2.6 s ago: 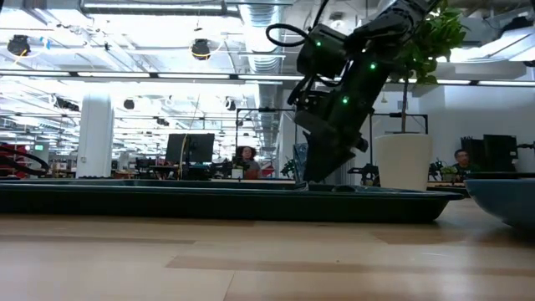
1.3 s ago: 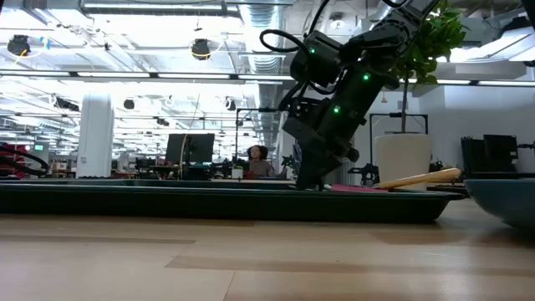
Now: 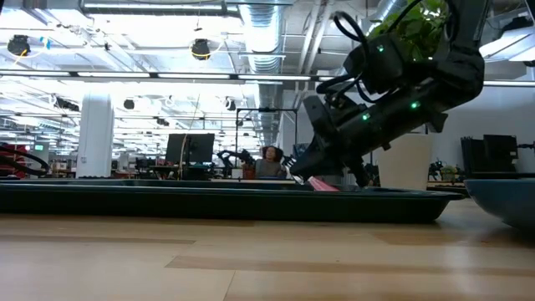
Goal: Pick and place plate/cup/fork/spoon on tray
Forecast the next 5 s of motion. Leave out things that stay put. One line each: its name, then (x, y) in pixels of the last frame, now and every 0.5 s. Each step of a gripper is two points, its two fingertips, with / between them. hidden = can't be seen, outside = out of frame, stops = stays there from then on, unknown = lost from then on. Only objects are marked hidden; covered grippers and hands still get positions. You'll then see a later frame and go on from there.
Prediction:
fork with pink handle: (316, 183) (308, 185) (300, 186) (293, 187) (293, 187) (293, 187) (293, 187) (292, 185) (292, 184) (291, 182) (294, 180)
robot's left gripper: outside outside (210, 39)/(231, 36) (272, 134)/(289, 130) (276, 170)/(290, 162) (279, 176)/(292, 169) (280, 195)/(293, 189) (288, 192)/(292, 190) (291, 186)/(292, 186) (288, 159)/(288, 158) (294, 155)/(294, 155)
robot's right gripper: (290, 169)/(292, 171) (288, 169)/(296, 177) (351, 166)/(353, 170) (439, 98)/(438, 109) (452, 80)/(451, 92) (447, 88)/(447, 99) stops

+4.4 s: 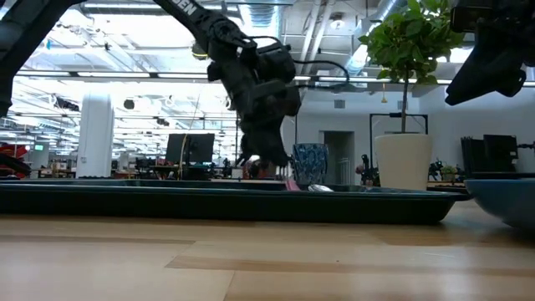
dark green tray: (228, 201) (228, 201) (228, 201) (228, 201) (228, 201) (228, 201) (228, 201) (228, 201) (216, 202) stops
robot's left gripper: (284, 164)/(284, 164) (291, 157)/(291, 156) (289, 165)/(289, 165) (289, 184)/(289, 183) (290, 183)/(291, 182) (289, 181)/(293, 175) (288, 159)/(292, 150) (269, 99)/(271, 83) (257, 18)/(257, 1) (233, 53)/(232, 37) (181, 149)/(181, 144)
robot's right gripper: (449, 91)/(449, 102) (449, 91)/(449, 102) (448, 91)/(448, 101) (449, 92)/(449, 102) (449, 93)/(449, 103) (431, 109)/(434, 117) (384, 162)/(388, 164) (370, 194)/(374, 193) (344, 197)/(348, 195) (351, 187)/(353, 185) (349, 187)/(351, 185)

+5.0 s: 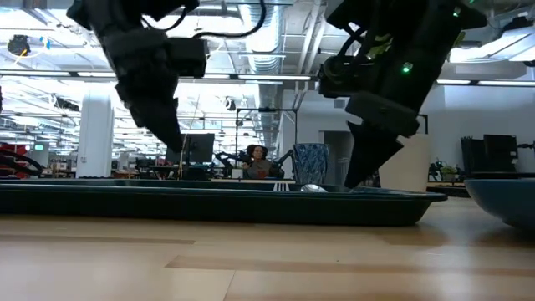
dark green tray: (216, 202) (216, 202) (216, 202) (228, 203) (228, 203) (229, 203) stops
fork with pink handle: (282, 187) (282, 187) (282, 187) (289, 187) stops
metal spoon: (313, 188) (313, 188) (313, 188) (321, 189) (324, 189) stops
robot's left gripper: (181, 149)/(181, 144) (161, 179)/(161, 179) (153, 183)/(153, 183) (148, 210)/(148, 210) (148, 210)/(148, 210) (149, 210)/(149, 210) (153, 210)/(153, 210) (153, 209)/(153, 209) (154, 209)/(154, 209) stops
robot's right gripper: (349, 187)/(351, 185) (344, 185)/(346, 183) (342, 185)/(345, 183) (347, 186)/(349, 185) (360, 212)/(362, 209) (355, 205)/(358, 202) (335, 176)/(338, 175) (328, 180)/(331, 178) (336, 195)/(339, 192) (340, 196)/(342, 194) (329, 191)/(331, 189)

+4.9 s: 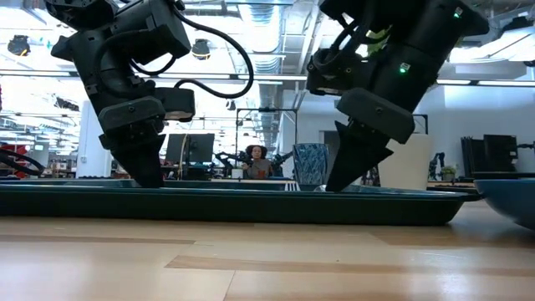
robot's left gripper: (157, 208)/(157, 208) (160, 207)/(160, 207) (161, 207)/(161, 207) (161, 206)/(161, 206) (192, 160)/(196, 153) (221, 82)/(230, 45) (214, 80)/(224, 43) stops
robot's right gripper: (329, 191)/(331, 189) (329, 196)/(331, 193) (333, 198)/(335, 196) (335, 198)/(336, 196) (383, 125)/(382, 125) outside outside outside outside outside outside

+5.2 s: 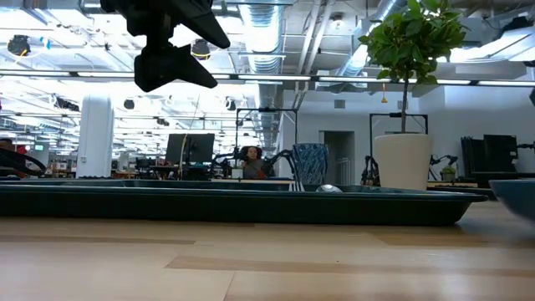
blue plate: (522, 199) (530, 195) (490, 104) (424, 44) (371, 72) (329, 64) (280, 105) (228, 140) (171, 147) (151, 165) (144, 178)
robot's left gripper: (216, 81)/(227, 45) (216, 81)/(227, 45) (224, 78)/(240, 43) (256, 37)/outside (257, 36)/outside (253, 40)/(264, 7) (242, 62)/(242, 61) (174, 123)/(174, 123) (139, 121)/(139, 121) (121, 159)/(121, 159) (107, 176)/(114, 174)
robot's right gripper: outside outside outside (462, 74)/(462, 74) (406, 76)/(407, 76) (389, 68)/(389, 69) (378, 50)/(382, 58) (382, 9)/(387, 34) (386, 34)/(390, 53) (388, 39)/(392, 57) (388, 40)/(392, 57)

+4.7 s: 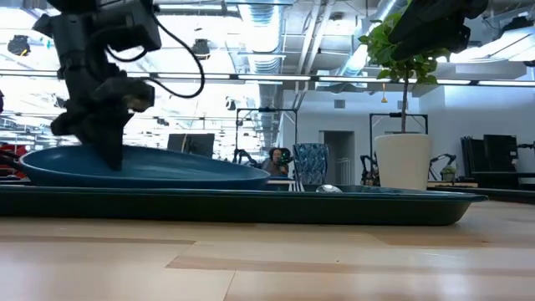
blue plate: (145, 171) (143, 182) stops
blue patterned cup: (310, 166) (310, 166) (310, 166) (310, 166) (310, 166) (310, 164) (305, 139) (300, 114) (297, 105) stops
robot's left gripper: (115, 170)/(116, 169) (109, 176)/(118, 173) (105, 177)/(122, 169) (122, 142)/(138, 133) (162, 116)/(180, 107) (172, 115)/(190, 105) (193, 104)/(211, 93) (248, 64)/(260, 53) (264, 72)/(274, 62) (268, 62)/(279, 48) (279, 77)/(293, 65)
robot's right gripper: (388, 40)/(392, 57) (388, 41)/(392, 57) (383, 46)/(388, 62) (352, 97)/(361, 102) (326, 132)/(339, 137) (313, 148)/(325, 152) (314, 141)/(315, 141) (310, 103)/(311, 103) (308, 96)/(309, 96) stops

